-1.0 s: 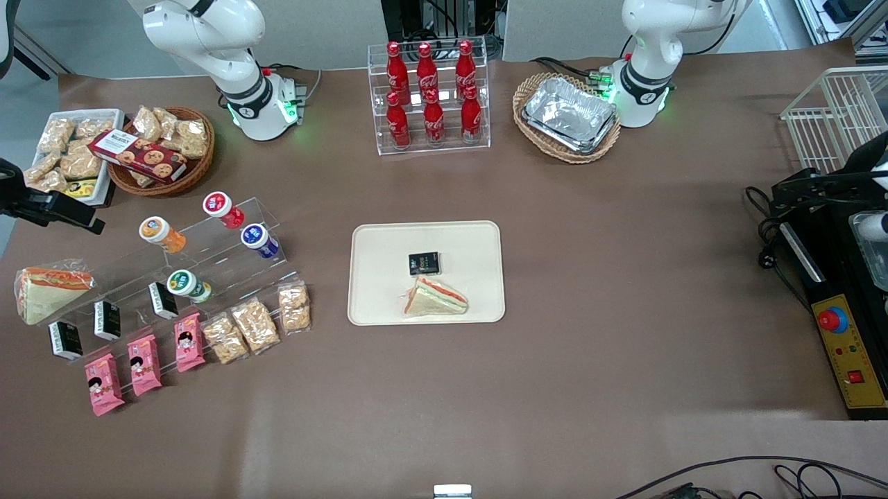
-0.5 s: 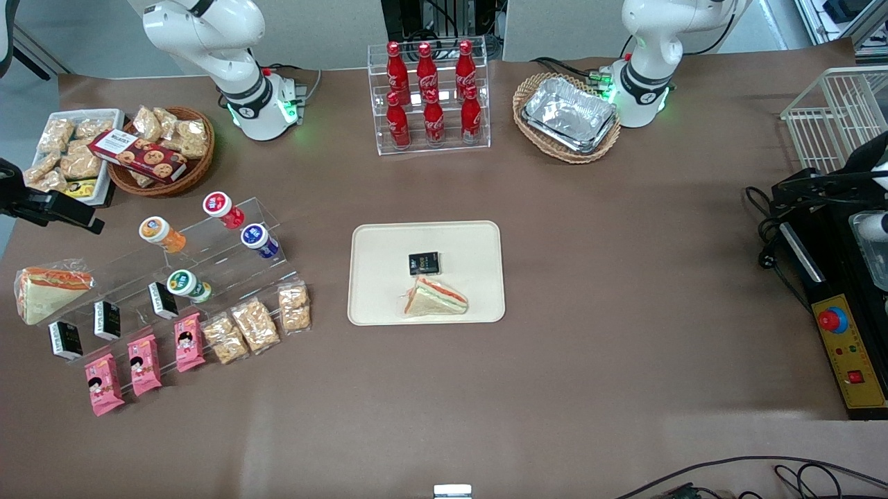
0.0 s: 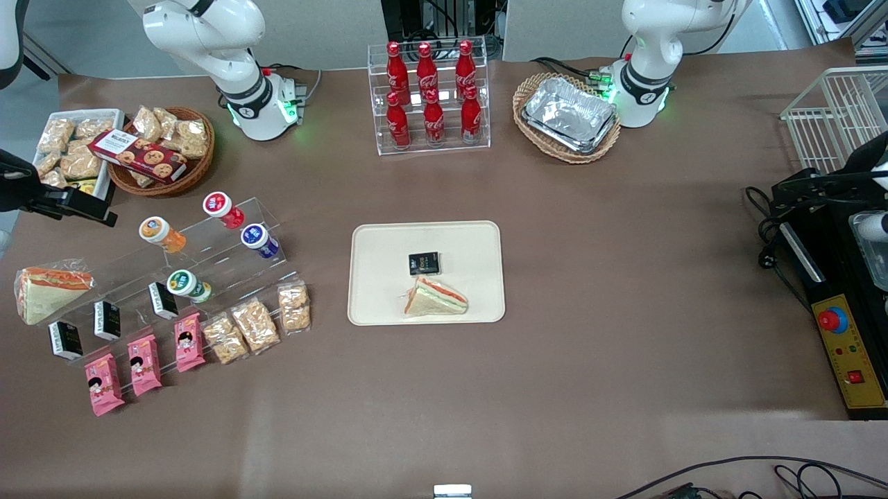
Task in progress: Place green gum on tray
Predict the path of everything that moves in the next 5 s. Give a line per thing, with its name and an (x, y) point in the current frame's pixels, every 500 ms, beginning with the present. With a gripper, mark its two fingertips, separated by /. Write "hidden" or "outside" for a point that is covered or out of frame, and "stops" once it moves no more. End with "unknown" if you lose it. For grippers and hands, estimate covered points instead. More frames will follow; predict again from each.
green gum bottle: (189, 286) (189, 286) (189, 286) (189, 286) (189, 286) (189, 286) (186, 286) (156, 270) (130, 239) (187, 215) (300, 214)
gripper: (66, 216)/(114, 222) (91, 223)/(135, 228) (109, 245)/(152, 246) (134, 254)/(175, 255) (145, 275)/(186, 273) (163, 287)/(203, 282) (172, 289)/(197, 286) (138, 275)/(164, 270) (93, 238)/(123, 231) (161, 214)/(191, 210) (285, 203)/(314, 202)

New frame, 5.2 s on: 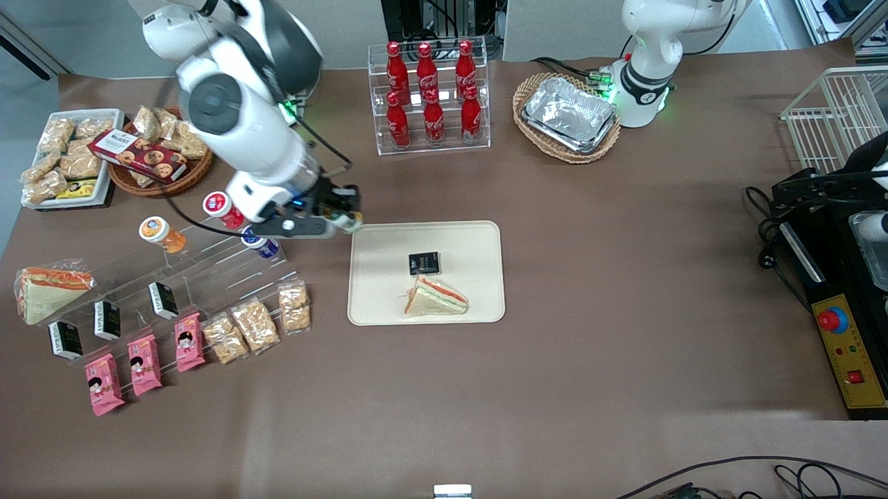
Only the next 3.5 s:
green gum bottle: (344, 218) (363, 230) (369, 245) (372, 252) stops
gripper: (323, 214)/(351, 213) (348, 230)/(372, 229) (352, 244)/(375, 245) (363, 253)/(385, 254) (348, 259)/(383, 262) (279, 261)/(319, 264) (163, 256)/(208, 256) (69, 236)/(119, 234)

